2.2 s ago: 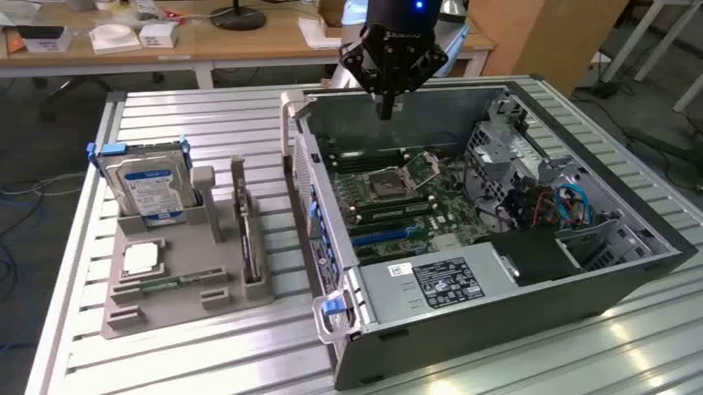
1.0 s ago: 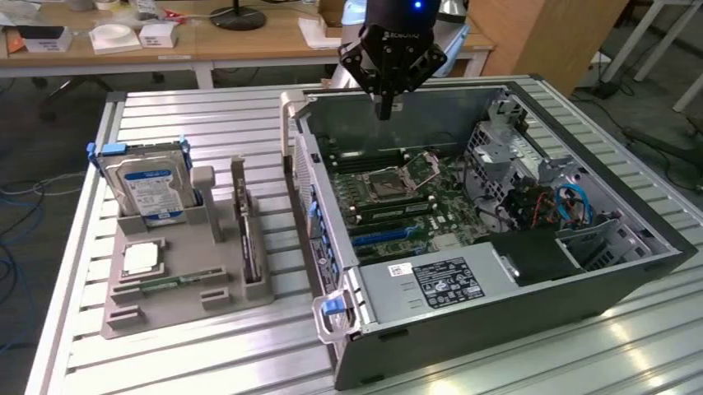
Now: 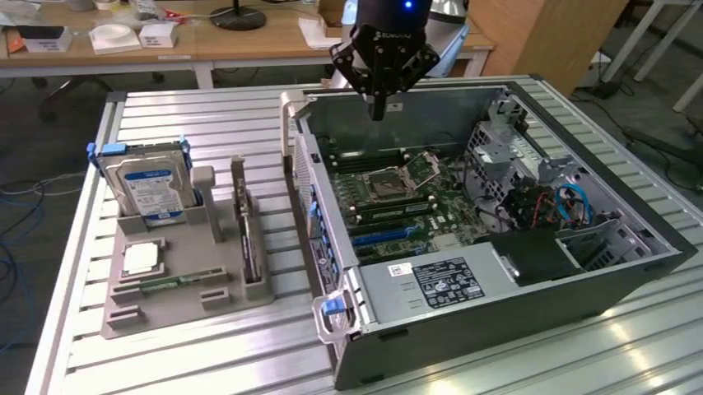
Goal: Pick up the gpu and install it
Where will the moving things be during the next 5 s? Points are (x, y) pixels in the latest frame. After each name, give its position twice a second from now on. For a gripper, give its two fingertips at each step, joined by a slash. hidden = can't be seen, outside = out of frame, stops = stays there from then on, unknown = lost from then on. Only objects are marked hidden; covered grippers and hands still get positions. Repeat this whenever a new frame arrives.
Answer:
black two-finger gripper: (375, 118)/(380, 118) (371, 119)/(377, 119) (367, 120)/(373, 120) (363, 120)/(369, 120) (359, 120)/(365, 120) (356, 121)/(361, 121) (352, 121)/(357, 121) (347, 121)/(353, 121) (343, 121)/(348, 121) (338, 122)/(343, 122) (334, 123)/(339, 123)

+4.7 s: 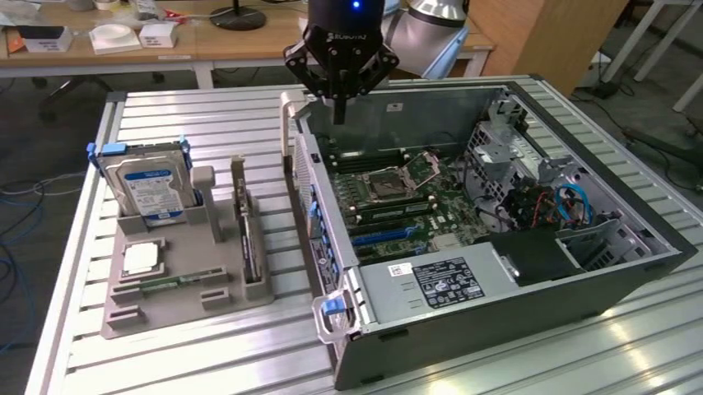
black two-finger gripper: (336, 122)/(342, 122) (332, 123)/(337, 123) (327, 123)/(333, 123) (321, 123)/(327, 123) (315, 124)/(322, 124) (309, 125)/(316, 125) (303, 126)/(310, 126) (298, 127)/(304, 127) (292, 128)/(298, 128) (285, 129)/(292, 129) (278, 129)/(285, 129)

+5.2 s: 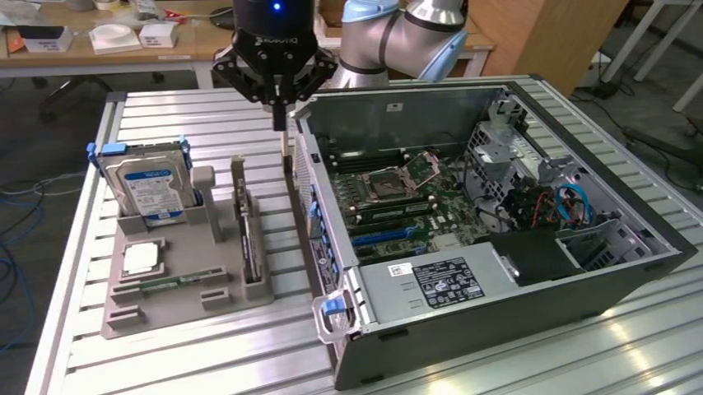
black two-finger gripper: (276, 129)/(282, 129) (269, 130)/(276, 130) (262, 130)/(269, 130) (256, 131)/(262, 131) (249, 132)/(255, 132) (241, 133)/(248, 133) (234, 134)/(240, 134) (225, 135)/(232, 135) (222, 135)/(230, 135) (221, 135)/(229, 135) (216, 135)/(234, 135)

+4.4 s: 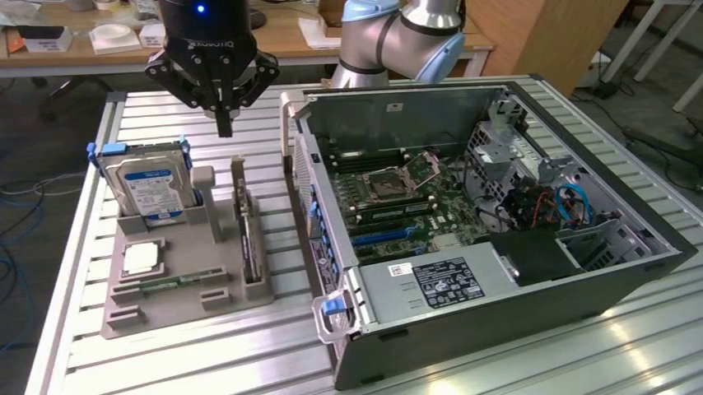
black two-finger gripper: (222, 135)/(228, 135) (217, 135)/(233, 135) (212, 135)/(238, 134) (206, 135)/(243, 134) (203, 136)/(246, 135) (204, 139)/(247, 138) (204, 142)/(247, 140) (205, 146)/(247, 144) (205, 151)/(248, 148) (206, 156)/(248, 152) (207, 160)/(248, 156)

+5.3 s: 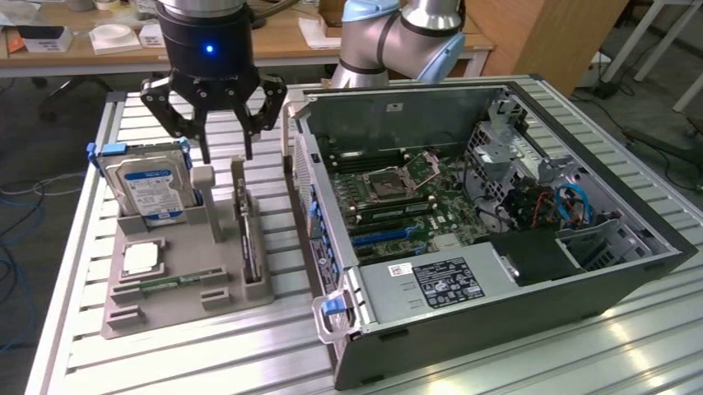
black two-finger gripper: (207, 161)/(249, 158) (209, 164)/(251, 160) (211, 167)/(252, 163) (212, 169)/(254, 165) (212, 172)/(254, 167) (213, 176)/(255, 171) (214, 179)/(255, 174) (214, 182)/(255, 177) (215, 185)/(255, 180) (216, 189)/(256, 184) (216, 192)/(256, 187)

